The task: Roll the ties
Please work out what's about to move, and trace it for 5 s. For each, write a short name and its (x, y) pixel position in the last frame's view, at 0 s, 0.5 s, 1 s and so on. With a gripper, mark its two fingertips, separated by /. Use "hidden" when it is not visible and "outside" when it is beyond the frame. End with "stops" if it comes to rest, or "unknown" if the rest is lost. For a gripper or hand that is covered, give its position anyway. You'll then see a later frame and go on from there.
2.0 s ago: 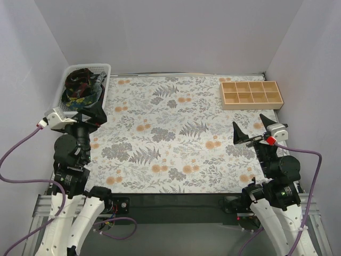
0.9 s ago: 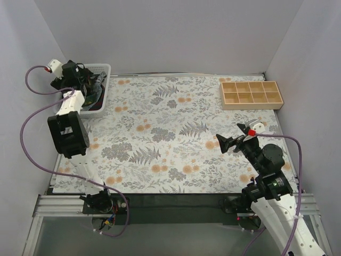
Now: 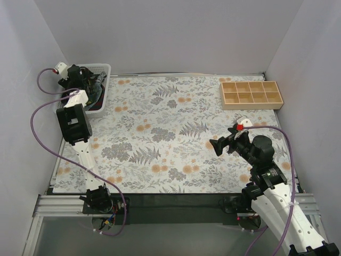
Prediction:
dark red patterned tie: (80, 85) (80, 85) (80, 74) (93, 66) (146, 86) (161, 130) (168, 148) (169, 150) (169, 150) (170, 150) (181, 138)
robot's left gripper: (76, 82)/(77, 71) (77, 77)/(77, 77) (69, 57)/(69, 57) (89, 49)/(89, 49) (151, 56)/(151, 56) (194, 130)/(194, 130) (201, 147)/(210, 141) (162, 131)/(168, 121) (149, 138)/(153, 130) (149, 140)/(152, 134) (143, 141)/(145, 136)
robot's right gripper: (210, 139)/(226, 129) (210, 139)/(226, 129) (211, 139)/(226, 129) (213, 136)/(229, 128) (217, 130)/(234, 121) (218, 131)/(236, 125) (218, 135)/(236, 131) (209, 148)/(221, 145) (210, 154)/(221, 154) (212, 158)/(215, 158) (240, 119)/(240, 119)

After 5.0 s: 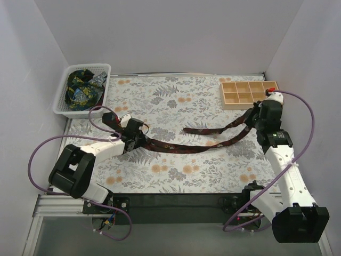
dark red patterned tie: (182, 138) (188, 145) (188, 146) (187, 146) (186, 145) (187, 143) (187, 138) stops
robot's left gripper: (142, 141)/(145, 137) (139, 146)/(141, 141) (134, 142)/(137, 137) (131, 140)/(133, 134) (132, 136)/(135, 130) (130, 132)/(133, 126) (134, 129)/(136, 122) (136, 125)/(142, 111) (172, 134)/(186, 129) (204, 141)/(217, 147) (213, 147)/(222, 155)
robot's right gripper: (246, 114)/(246, 114) (258, 131)/(259, 131) (244, 126)/(257, 131) (202, 148)/(214, 144) (198, 161)/(209, 153) (207, 155)/(208, 155) (224, 152)/(225, 152) (236, 138)/(245, 139) (236, 135)/(249, 137) (238, 136)/(249, 138) (236, 137)/(246, 139)

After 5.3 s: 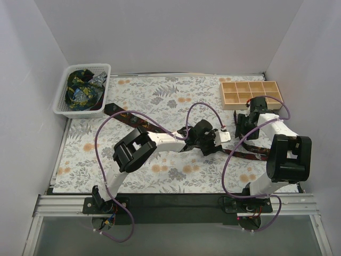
dark red patterned tie: (188, 137) (189, 138) (185, 140) (186, 133) (186, 129) (185, 129) (185, 129) (184, 131) (186, 130) (192, 128) (195, 127)
robot's left gripper: (214, 150)/(219, 154) (203, 154)/(203, 154) (177, 147)/(177, 147) (157, 138)/(157, 138) (155, 134)/(155, 134) (148, 135)/(157, 125) (153, 129)/(165, 120) (159, 129)/(170, 122) (154, 137)/(166, 130) (147, 140)/(157, 132) (139, 138)/(147, 131)
robot's right gripper: (236, 137)/(245, 138) (242, 138)/(242, 138) (262, 133)/(262, 133) (267, 135)/(267, 135) (262, 131)/(264, 132) (258, 128)/(268, 134) (255, 122)/(264, 124) (252, 122)/(259, 124) (266, 117)/(266, 117) (294, 82)/(294, 82) (303, 75)/(303, 75)

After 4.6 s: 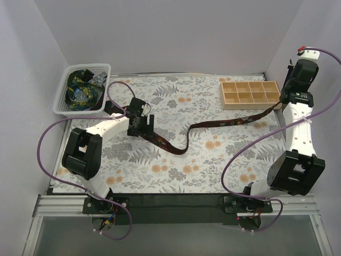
dark red patterned tie: (194, 127) (195, 127) (195, 128) (195, 128) (196, 125) (191, 125) (184, 127) (179, 128) (175, 129) stops
robot's left gripper: (144, 139)/(154, 131) (138, 135)/(144, 129) (142, 128)/(146, 123) (145, 129)/(146, 126) (136, 120)/(137, 118) (134, 120)/(135, 116) (133, 125)/(136, 117) (137, 127)/(140, 118) stops
robot's right gripper: (298, 79)/(298, 79) (309, 74)/(309, 74) (309, 71)/(309, 71) (314, 69)/(314, 69) (330, 67)/(330, 67) (288, 74)/(288, 74) (222, 95)/(222, 95) (186, 113)/(186, 113) (164, 127)/(171, 123) (194, 118)/(200, 117) (191, 131)/(194, 131)

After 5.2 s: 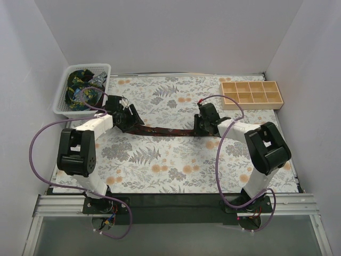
dark red patterned tie: (175, 130) (180, 129) (197, 132) (199, 134) (199, 134) (199, 134) (199, 134) (198, 135) (193, 136) (185, 138) (182, 139)
robot's left gripper: (141, 128)/(144, 120) (154, 130)/(158, 122) (178, 141)/(183, 134) (160, 126)/(166, 118) (144, 131)/(148, 125) (139, 138)/(143, 134) (136, 137)/(141, 130) (141, 126)/(145, 120) (137, 132)/(141, 127) (130, 141)/(134, 135) (128, 140)/(132, 133)
robot's right gripper: (194, 132)/(196, 132) (204, 130)/(206, 131) (227, 133)/(231, 134) (203, 131)/(208, 129) (198, 137)/(202, 134) (197, 138)/(201, 135) (198, 137)/(198, 137) (197, 134)/(197, 134) (182, 131)/(182, 131) (168, 139)/(168, 139) (165, 138)/(165, 138)

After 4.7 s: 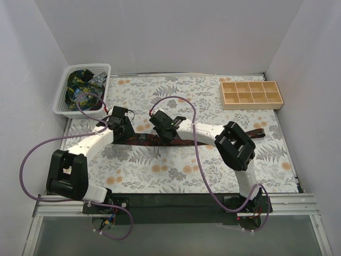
robot's left gripper: (128, 139)/(132, 132) (128, 138)/(131, 131) (128, 137)/(131, 130) (128, 136)/(131, 129) (131, 136)/(134, 129) (137, 139)/(141, 132) (141, 139)/(144, 134) (144, 141)/(147, 137) (146, 140)/(146, 140) (139, 135)/(139, 135) (130, 135)/(130, 135)
robot's right gripper: (166, 139)/(166, 139) (165, 138)/(165, 138) (162, 138)/(162, 138) (157, 137)/(157, 137) (152, 141)/(152, 140) (155, 140)/(162, 135) (195, 128)/(211, 125) (219, 123)/(236, 124) (220, 125)/(237, 127) (223, 124)/(240, 127) (232, 124)/(248, 129)

